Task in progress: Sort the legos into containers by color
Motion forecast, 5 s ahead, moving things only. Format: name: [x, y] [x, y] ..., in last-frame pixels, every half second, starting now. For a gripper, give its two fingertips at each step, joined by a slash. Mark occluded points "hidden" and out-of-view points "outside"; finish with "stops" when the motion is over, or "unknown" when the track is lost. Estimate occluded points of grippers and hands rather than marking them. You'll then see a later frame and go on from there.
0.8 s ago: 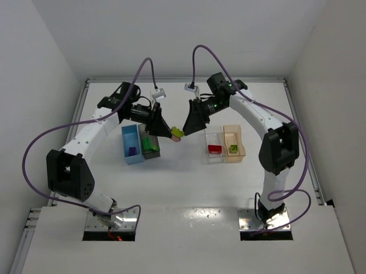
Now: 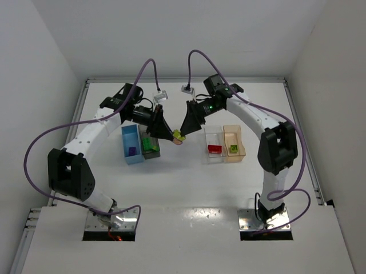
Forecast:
lime green curved lego: [179, 136] [180, 137] [182, 137] [189, 125] [207, 120] [208, 120] [206, 120] [213, 123] [230, 127] [236, 133] [236, 136]
purple lego with orange pattern: [177, 141] [177, 143] [177, 146] [174, 150] [166, 145] hidden hidden [131, 141] stops
robot's left gripper: [173, 135]/[174, 138] [174, 136]/[175, 139] [175, 138]/[175, 141] [169, 145]/[171, 148] [161, 144]/[164, 147] [120, 129]/[127, 129] [123, 139]/[130, 139] [120, 139]/[138, 137] [126, 114]/[143, 116] [130, 115]/[147, 118] [129, 116]/[146, 118]
robot's right gripper: [180, 134]/[180, 131] [177, 135]/[177, 134] [179, 138]/[178, 137] [186, 123]/[186, 122] [207, 118]/[209, 117] [205, 118]/[207, 116] [204, 118]/[206, 116] [207, 121]/[209, 119] [231, 126]/[236, 125] [232, 132]/[237, 130] [233, 134]/[239, 132]

